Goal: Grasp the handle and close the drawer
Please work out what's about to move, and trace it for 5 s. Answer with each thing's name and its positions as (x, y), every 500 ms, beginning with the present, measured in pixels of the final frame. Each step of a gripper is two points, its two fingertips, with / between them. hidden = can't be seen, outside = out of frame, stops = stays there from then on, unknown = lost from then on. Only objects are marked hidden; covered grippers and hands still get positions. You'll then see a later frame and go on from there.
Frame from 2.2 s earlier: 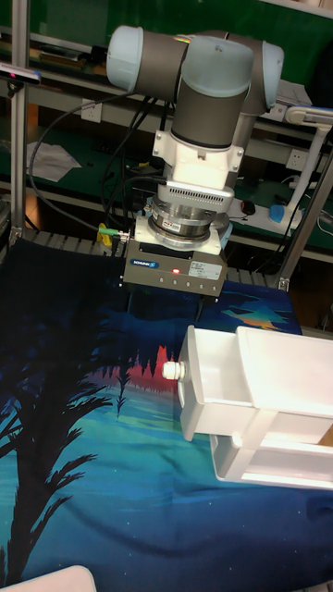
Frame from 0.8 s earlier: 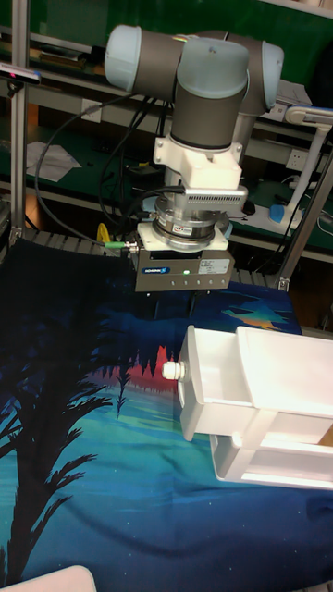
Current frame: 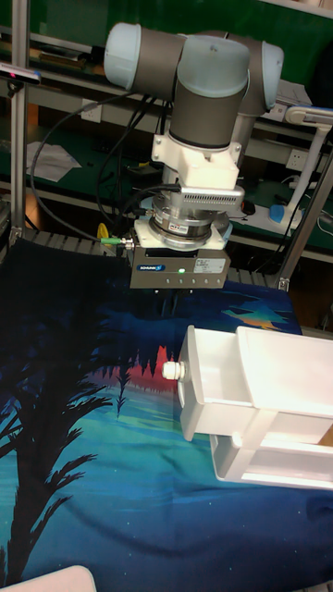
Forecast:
black two-finger gripper: (162, 316)/(173, 316) (152, 316)/(176, 313) (142, 315)/(179, 311) (145, 318)/(180, 306) (151, 322)/(180, 300) (156, 325)/(180, 295) (156, 327)/(180, 297) (157, 328)/(180, 298) (155, 329)/(176, 299) (153, 330)/(171, 299) (151, 330)/(166, 299)

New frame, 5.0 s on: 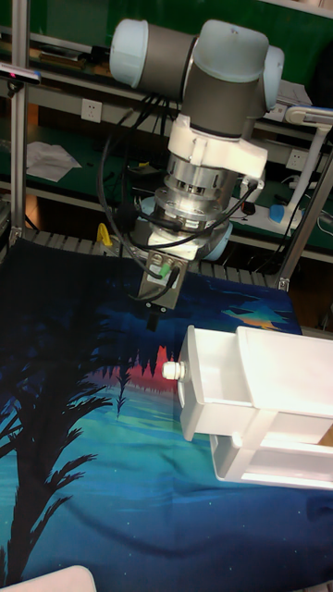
black two-finger gripper: (151, 330)/(166, 299) (156, 332)/(170, 300) (159, 333)/(172, 301) (159, 332)/(171, 300) (163, 335)/(172, 303) (171, 343)/(177, 309) (170, 349)/(174, 314) (166, 356)/(169, 319) (167, 362)/(170, 325) (171, 369)/(173, 332) (175, 375)/(177, 337)

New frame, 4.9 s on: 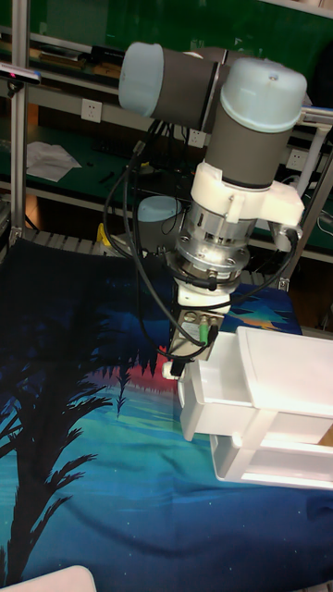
black two-finger gripper: (175, 375)/(177, 337) (176, 373)/(177, 336) (176, 371)/(176, 334) (176, 370)/(176, 333) (182, 369)/(180, 333) (188, 369)/(184, 333) (185, 373)/(181, 337) (181, 377)/(178, 340) (178, 380)/(176, 343) (174, 385)/(172, 348) (169, 389)/(169, 352)

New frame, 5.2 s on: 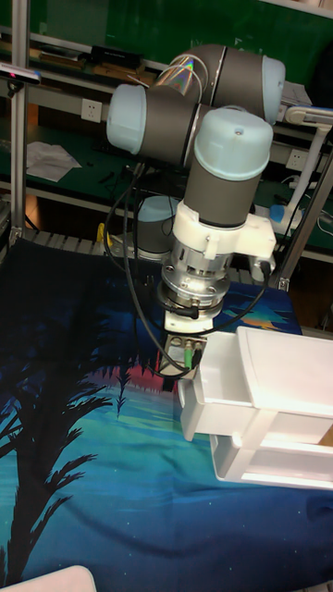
black two-finger gripper: (167, 391)/(168, 353) (169, 391)/(169, 354) (171, 392)/(170, 355) (172, 391)/(171, 355) (172, 389)/(171, 353) (171, 387)/(171, 352) (171, 387)/(171, 352) (171, 386)/(171, 355) (170, 383)/(171, 361) (171, 381)/(171, 363) (174, 381)/(174, 364)

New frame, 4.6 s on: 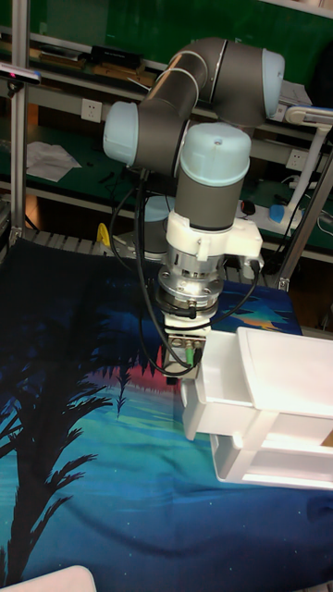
white plastic drawer with white knob: (246, 385) (250, 385) (254, 386) (258, 386) (264, 387) (270, 388) (275, 388) (280, 389) (285, 390) (289, 390) (292, 390)
black two-finger gripper: (171, 381)/(172, 364) (174, 381)/(175, 364) (178, 381)/(179, 364) (182, 381)/(182, 364) (187, 382)/(188, 365) (193, 383)/(193, 365) (198, 384)/(198, 366) (204, 384)/(203, 366) (209, 385)/(208, 367) (212, 385)/(212, 367) (216, 385)/(215, 367)

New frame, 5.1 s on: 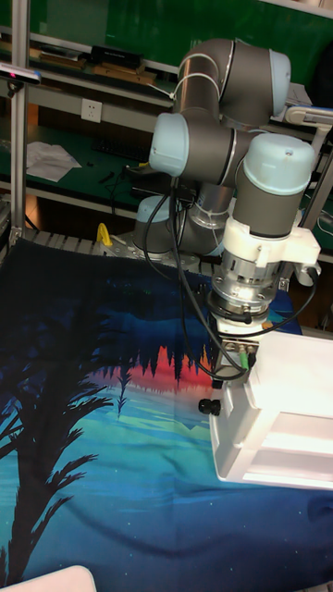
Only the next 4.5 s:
black two-finger gripper: (216, 385)/(216, 367) (215, 385)/(215, 367) (214, 389)/(214, 364) (211, 397)/(212, 358) (206, 400)/(208, 357) (203, 399)/(206, 355) (200, 396)/(205, 352) (194, 390)/(204, 349) (178, 376)/(203, 344) (162, 362)/(202, 339)

